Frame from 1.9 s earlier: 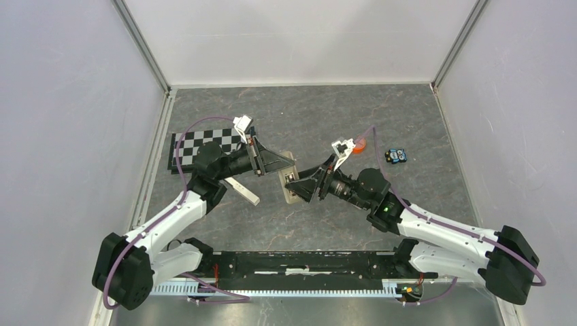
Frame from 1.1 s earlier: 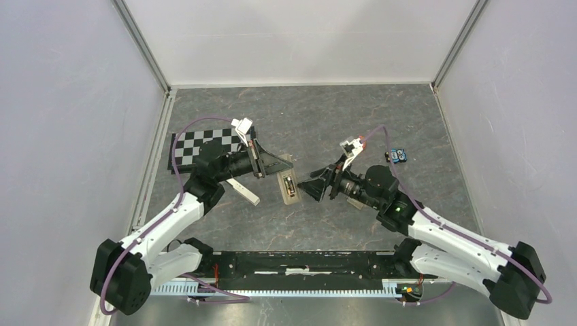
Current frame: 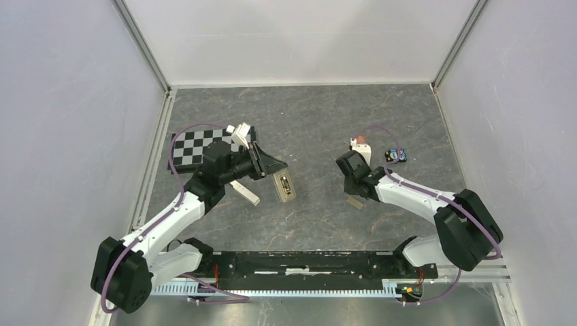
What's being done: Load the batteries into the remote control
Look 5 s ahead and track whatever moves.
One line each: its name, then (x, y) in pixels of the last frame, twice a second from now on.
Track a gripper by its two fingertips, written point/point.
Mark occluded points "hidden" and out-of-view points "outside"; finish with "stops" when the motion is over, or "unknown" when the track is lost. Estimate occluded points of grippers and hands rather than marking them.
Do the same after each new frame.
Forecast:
beige battery cover: (356, 203) (356, 204) (356, 210) (361, 214) (362, 215) (361, 216) (359, 216) (360, 217) hidden hidden hidden
robot's right gripper: (350, 186)/(354, 187) (345, 196)/(349, 196) (345, 205)/(349, 204) (350, 212)/(357, 210) (350, 199)/(369, 201) (353, 205)/(367, 214) (353, 213)/(364, 221) (356, 214)/(365, 221) (360, 213)/(364, 215) (337, 209)/(343, 206) (333, 212)/(345, 207)

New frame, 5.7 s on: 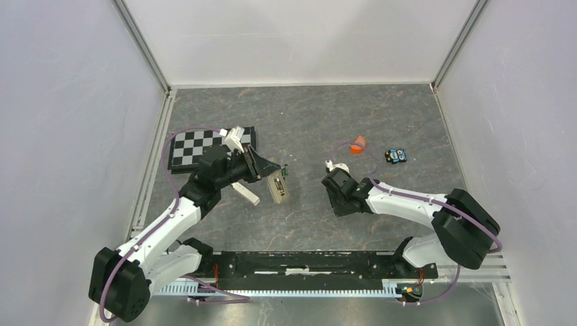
beige remote control: (276, 181) (281, 181) (287, 182) (291, 182) (291, 180) (292, 181) (292, 185) (292, 185) (292, 185) (292, 183) (293, 178)
black and gold battery: (279, 186) (285, 186) (290, 186) (295, 186) hidden hidden hidden hidden hidden hidden hidden
robot's left gripper: (277, 167)/(279, 166) (283, 171)/(286, 170) (292, 173)/(294, 173) (292, 167)/(294, 167) (292, 166)/(294, 166) (293, 167)/(294, 167) (292, 169)/(293, 169) (291, 172)/(293, 170) (293, 172)/(294, 171) (293, 168)/(294, 166) (294, 162)/(294, 160)
robot's right gripper: (336, 211)/(342, 210) (336, 207)/(340, 206) (310, 200)/(314, 197) (301, 194)/(305, 191) (300, 193)/(304, 189) (298, 193)/(302, 189) (297, 193)/(301, 189) (293, 194)/(300, 189) (287, 193)/(303, 183) (300, 180)/(322, 176) (300, 184)/(314, 187)

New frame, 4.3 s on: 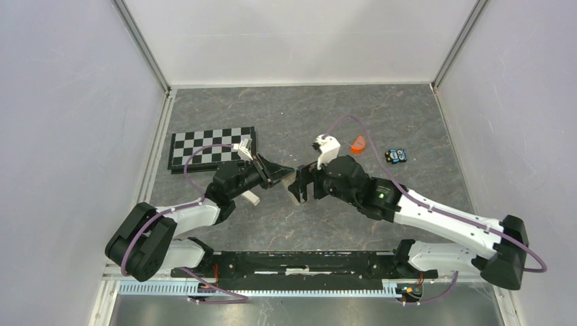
beige remote control: (292, 185) (293, 180) (293, 175) (291, 173) (289, 171) (292, 176) (293, 178) (294, 180) (294, 181) (291, 177) (290, 173)
beige battery cover: (297, 192) (297, 187) (297, 183) (296, 181) (294, 179) (296, 184) (296, 186) (296, 189) (297, 189) (295, 185) (295, 181)
robot's left gripper: (293, 171)/(294, 169) (294, 164)/(294, 161) (293, 162)/(293, 159) (292, 160)/(292, 158) (290, 159)/(290, 156) (293, 162)/(293, 160) (295, 164)/(295, 162) (295, 165)/(295, 163) (295, 167)/(296, 166) (291, 160)/(292, 159) (289, 159)/(291, 158)
robot's right gripper: (290, 185)/(312, 175) (302, 184)/(319, 186) (300, 183)/(309, 187) (299, 181)/(303, 184) (298, 179)/(301, 182) (291, 176)/(298, 179) (290, 179)/(294, 180) (290, 181)/(293, 183) (292, 184)/(300, 185) (301, 179)/(313, 181) (301, 183)/(306, 185)

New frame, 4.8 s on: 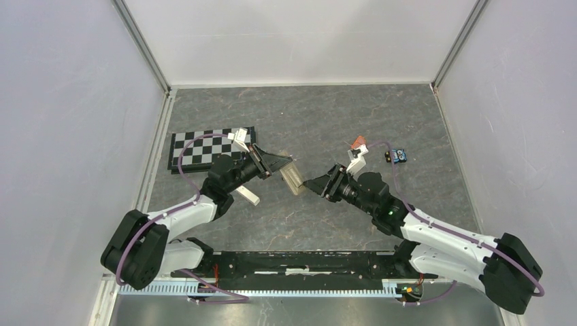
robot's right gripper: (304, 182)/(309, 184) (297, 185)/(300, 187) (298, 185)/(299, 185) (299, 185)/(300, 185) (300, 185)/(300, 185) (299, 185)/(301, 186) (297, 184)/(305, 186) (299, 180)/(311, 184) (297, 172)/(304, 177) (292, 171)/(298, 176) (290, 168)/(299, 176)

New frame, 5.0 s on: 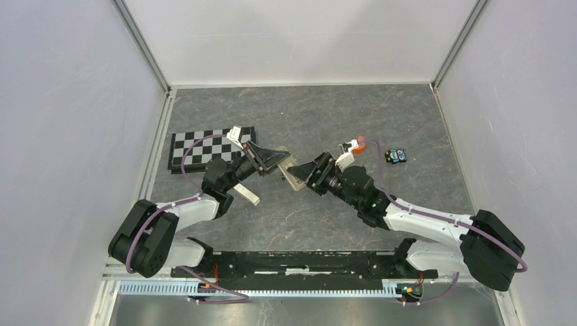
beige remote control: (290, 169) (290, 170) (291, 171) (292, 172) (291, 172) (290, 170) (290, 170) (293, 180) (293, 184) (314, 170) (369, 174)
beige battery cover: (295, 177) (295, 178) (295, 179) (296, 180) (295, 180) (293, 179) (294, 179) (295, 189) (295, 192) hidden hidden
robot's left gripper: (290, 155)/(290, 153) (290, 156)/(290, 154) (290, 157)/(290, 155) (290, 158)/(290, 156) (291, 158)/(291, 156) (292, 158)/(292, 157) (290, 155)/(290, 153) (299, 165)/(298, 165) (299, 168)/(298, 169) (280, 157)/(291, 153) (241, 174)/(261, 163)
robot's right gripper: (289, 168)/(299, 176) (290, 167)/(296, 173) (291, 169)/(295, 173) (292, 168)/(303, 174) (294, 177)/(299, 178) (295, 177)/(298, 177) (291, 174)/(294, 174) (294, 177)/(304, 170) (288, 185)/(292, 179) (300, 173)/(303, 172) (378, 171)/(383, 170)

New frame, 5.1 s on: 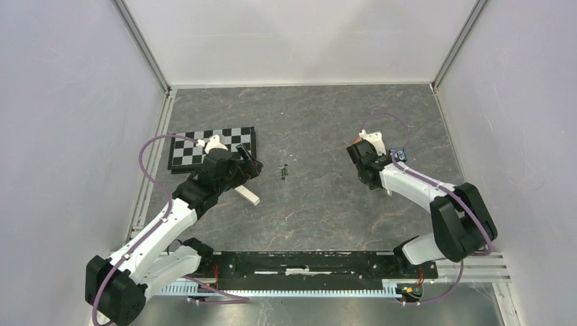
slim white remote control: (243, 191) (243, 191) (243, 191) (243, 191) (242, 191) (241, 190) (240, 190) (242, 187) (273, 167) (301, 152) (306, 171)
robot's left gripper: (241, 175)/(261, 164) (241, 176)/(261, 165) (238, 178)/(259, 168) (220, 177)/(242, 165) (207, 178)/(229, 164) (196, 180)/(215, 166) (192, 184)/(212, 168) (194, 185)/(215, 168) (243, 175)/(263, 167) (282, 155)/(292, 153) (288, 157)/(293, 154)
robot's right gripper: (385, 175)/(389, 175) (384, 183)/(390, 182) (365, 184)/(380, 180) (280, 198)/(296, 184) (248, 202)/(261, 188) (249, 198)/(254, 191) (250, 197)/(253, 192) (250, 197)/(253, 193) (283, 172)/(287, 168) (308, 167)/(313, 162) (303, 176)/(307, 171)

